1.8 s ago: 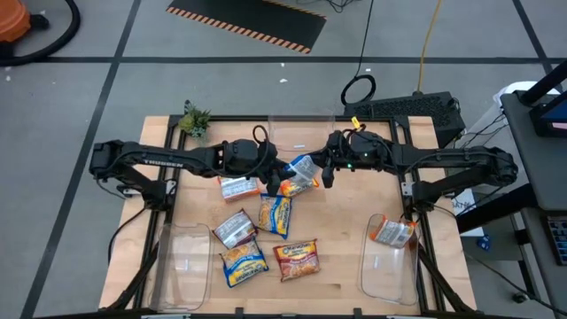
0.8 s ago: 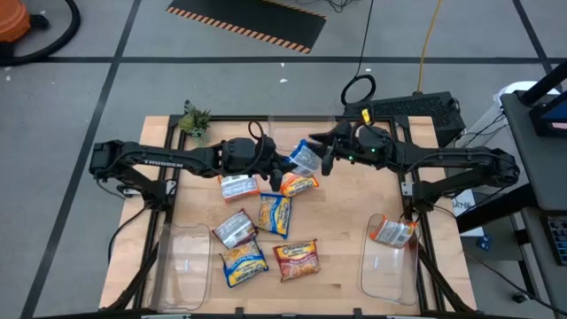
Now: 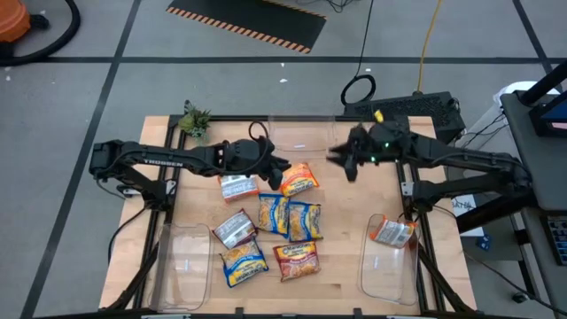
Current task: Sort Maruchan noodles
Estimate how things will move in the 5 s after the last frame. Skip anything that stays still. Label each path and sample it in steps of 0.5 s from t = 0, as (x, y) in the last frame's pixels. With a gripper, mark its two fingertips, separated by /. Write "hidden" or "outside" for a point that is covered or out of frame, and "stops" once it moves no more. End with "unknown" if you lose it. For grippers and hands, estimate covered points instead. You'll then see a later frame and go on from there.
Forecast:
robot's left gripper: (288, 163)/(291, 167) (279, 180)/(282, 182) (273, 205)/(276, 207) (270, 216)/(274, 218) (270, 216)/(274, 219) (270, 215)/(274, 217) (270, 214)/(274, 217) (270, 214)/(274, 217) (270, 213)/(273, 215) (276, 210)/(280, 213) (284, 199)/(288, 203)
robot's right gripper: (326, 160)/(329, 153) (320, 194)/(323, 189) (311, 209)/(317, 204) (307, 213)/(313, 208) (308, 203)/(313, 198) (313, 210)/(319, 207) (309, 210)/(315, 208) (305, 214)/(309, 213) (305, 214)/(306, 214) (305, 208)/(305, 208) (307, 204)/(307, 204)

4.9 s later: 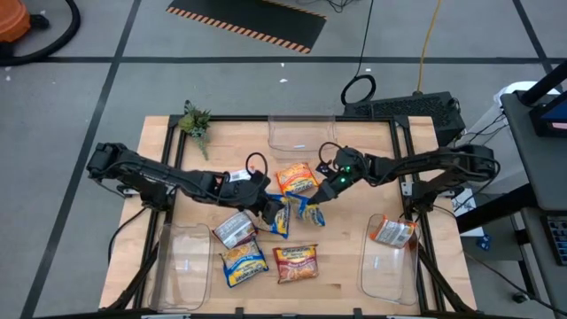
blue noodle packet: (307, 209) (306, 214) (305, 217) (305, 220) (307, 223) (308, 218) (302, 190) (288, 156) (284, 156) (283, 165) (283, 165)
robot's left gripper: (283, 202)/(286, 205) (285, 182)/(293, 198) (298, 193)/(297, 213) (300, 211)/(298, 226) (301, 218)/(301, 223) (303, 215)/(303, 220) (293, 185)/(294, 190) (286, 144)/(288, 147) (283, 108)/(286, 110) (261, 147)/(265, 149) (265, 158)/(282, 163)
robot's right gripper: (307, 204)/(307, 204) (308, 208)/(308, 208) (308, 211)/(308, 211) (309, 215)/(309, 215) (308, 212)/(308, 212) (311, 188)/(313, 188) (328, 158)/(329, 158) (342, 153)/(343, 151) (347, 152)/(347, 150) (340, 154)/(341, 154) (333, 155)/(335, 157)

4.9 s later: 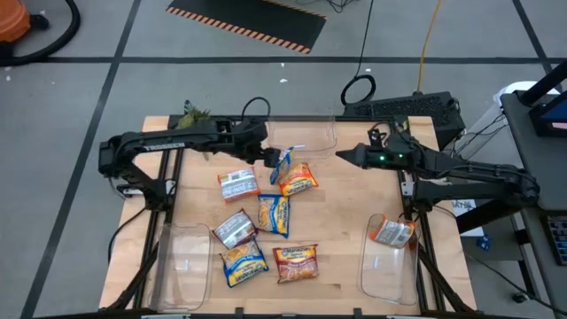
blue noodle packet: (283, 165) (283, 165) (283, 165) (286, 164) (290, 151) (296, 131) (302, 110) (307, 108) (311, 111) (313, 117) (314, 125)
robot's left gripper: (264, 157)/(280, 161) (274, 161)/(290, 168) (280, 164)/(287, 167) (288, 163)/(288, 163) (289, 152)/(289, 152) (300, 133)/(300, 133) (301, 106)/(301, 106) (300, 93)/(300, 93) (309, 104)/(309, 104) (318, 116)/(318, 116) (315, 119)/(315, 119)
robot's right gripper: (335, 153)/(337, 155) (330, 162)/(332, 164) (329, 162)/(331, 163) (329, 166)/(330, 167) (332, 168)/(332, 168) (340, 173)/(338, 170) (337, 165)/(338, 163) (338, 153)/(339, 151) (343, 137)/(344, 136) (353, 142)/(353, 141) (358, 148)/(358, 146)

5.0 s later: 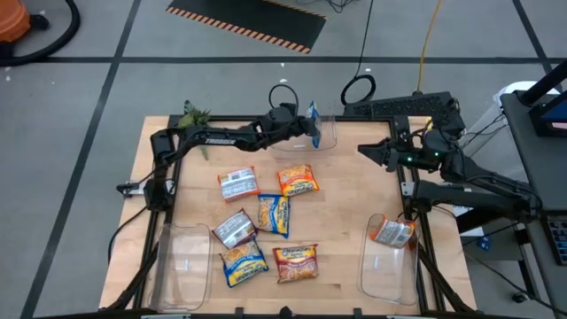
blue noodle packet: (314, 125) (315, 127) (318, 128) (323, 135) stops
robot's left gripper: (315, 119)/(315, 119) (316, 122)/(316, 122) (319, 121)/(320, 121) (325, 132)/(327, 133) (327, 131)/(333, 131) (324, 129)/(331, 131) (290, 147)/(295, 152) (273, 180)/(276, 185) (253, 186)/(256, 192) (248, 177)/(252, 183) (248, 174)/(252, 179)
robot's right gripper: (358, 148)/(358, 146) (358, 147)/(358, 145) (358, 142)/(359, 141) (359, 141)/(359, 140) (359, 141)/(359, 139) (362, 136)/(361, 134) (358, 147)/(356, 147) (328, 156)/(330, 156) (315, 183)/(322, 184) (314, 188)/(325, 186) (316, 192)/(323, 182)

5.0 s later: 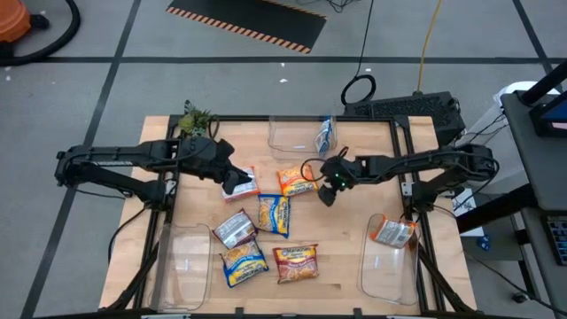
orange noodle packet: (298, 180) (298, 180) (297, 180) (295, 179) (294, 179) (294, 179) (296, 182) (295, 187) (298, 194) (302, 199) (304, 199)
robot's left gripper: (248, 174)/(252, 179) (248, 168)/(252, 173) (246, 168)/(250, 173) (245, 168)/(250, 173) (245, 169)/(250, 174) (245, 169)/(250, 173) (244, 165)/(250, 168) (270, 176)/(280, 188) (282, 183)/(292, 201) (293, 194)/(297, 213) (298, 195)/(302, 209)
robot's right gripper: (316, 192)/(323, 182) (314, 193)/(319, 181) (309, 196)/(315, 184) (306, 194)/(310, 185) (307, 191)/(309, 187) (307, 190)/(307, 190) (304, 188)/(304, 188) (302, 187)/(302, 187) (303, 192)/(303, 192) (304, 196)/(304, 196) (305, 198)/(305, 198)

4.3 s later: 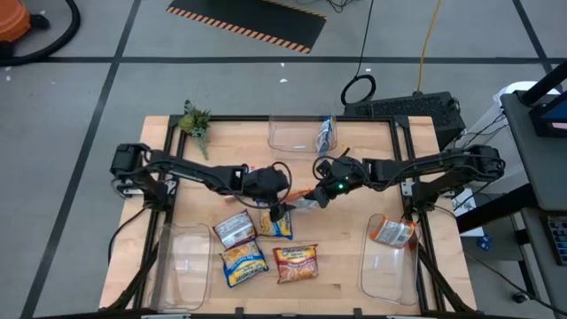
orange noodle packet: (301, 199) (303, 199) (305, 199) (310, 198) (319, 198) stops
robot's left gripper: (291, 188)/(296, 208) (297, 195)/(302, 212) (299, 200)/(301, 207) (307, 202)/(308, 208) (314, 198)/(315, 205) stops
robot's right gripper: (304, 197)/(304, 197) (304, 198)/(304, 198) (305, 198)/(305, 198) (314, 186)/(315, 183) (334, 185)/(335, 174) (325, 198)/(324, 180) (320, 207)/(317, 190) (316, 203)/(314, 192) stops

